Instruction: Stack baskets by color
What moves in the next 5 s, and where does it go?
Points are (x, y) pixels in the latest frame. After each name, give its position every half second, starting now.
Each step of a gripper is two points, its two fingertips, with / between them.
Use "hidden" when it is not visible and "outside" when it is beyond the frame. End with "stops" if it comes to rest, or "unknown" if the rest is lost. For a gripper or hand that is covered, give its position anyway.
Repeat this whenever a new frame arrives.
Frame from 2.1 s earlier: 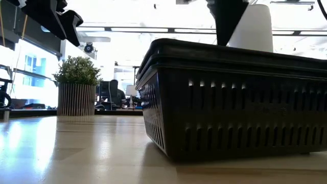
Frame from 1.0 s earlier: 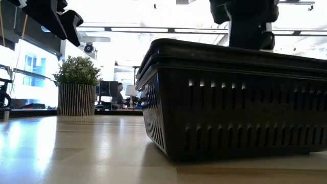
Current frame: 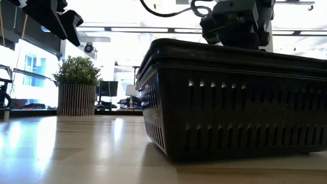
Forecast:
stack of black slotted baskets: (240, 100) (240, 100) (240, 100) (240, 100) (240, 100) (240, 100) (240, 100) (240, 100) (228, 101) (216, 102) (206, 104)
stack of white plastic baskets: hidden hidden hidden hidden (295, 89) (296, 87) (291, 91) (289, 93) stops
robot's left gripper: (78, 46)/(66, 40) (78, 46)/(66, 40) (80, 45)/(71, 37) (82, 38)/(74, 21) (68, 47)/(52, 30) (70, 47)/(54, 31) (76, 49)/(63, 35) (77, 49)/(62, 36) (75, 46)/(60, 33) (76, 39)/(60, 26) (75, 33)/(59, 18)
robot's right gripper: (226, 85)/(232, 90) (232, 93)/(236, 95) (215, 45)/(219, 53) (240, 33)/(243, 45) (232, 38)/(233, 59) (222, 59)/(223, 75) (218, 65)/(220, 78) (209, 47)/(211, 63) (194, 85)/(199, 95) (175, 87)/(184, 97) (149, 73)/(160, 86)

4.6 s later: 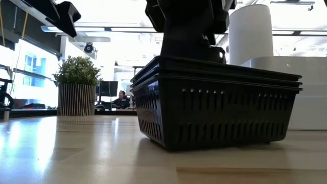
stack of black slotted baskets: (213, 103) (204, 104) (199, 105) (194, 105) stops
robot's left gripper: (75, 37)/(59, 23) (74, 33)/(58, 19) (73, 34)/(57, 20) (74, 24)/(58, 8) (83, 17)/(73, 4) (81, 28)/(70, 13) (71, 43)/(54, 27) (68, 52)/(47, 36) (68, 44)/(43, 31) (74, 46)/(54, 38) (74, 46)/(54, 38)
robot's right gripper: (163, 74)/(174, 88) (149, 78)/(161, 88) (152, 84)/(163, 92) (175, 53)/(182, 55) (202, 42)/(204, 40) (231, 47)/(234, 46) (238, 16)/(236, 26) outside/(257, 9) (278, 0)/(266, 12) (270, 26)/(261, 35) (266, 34)/(258, 42)

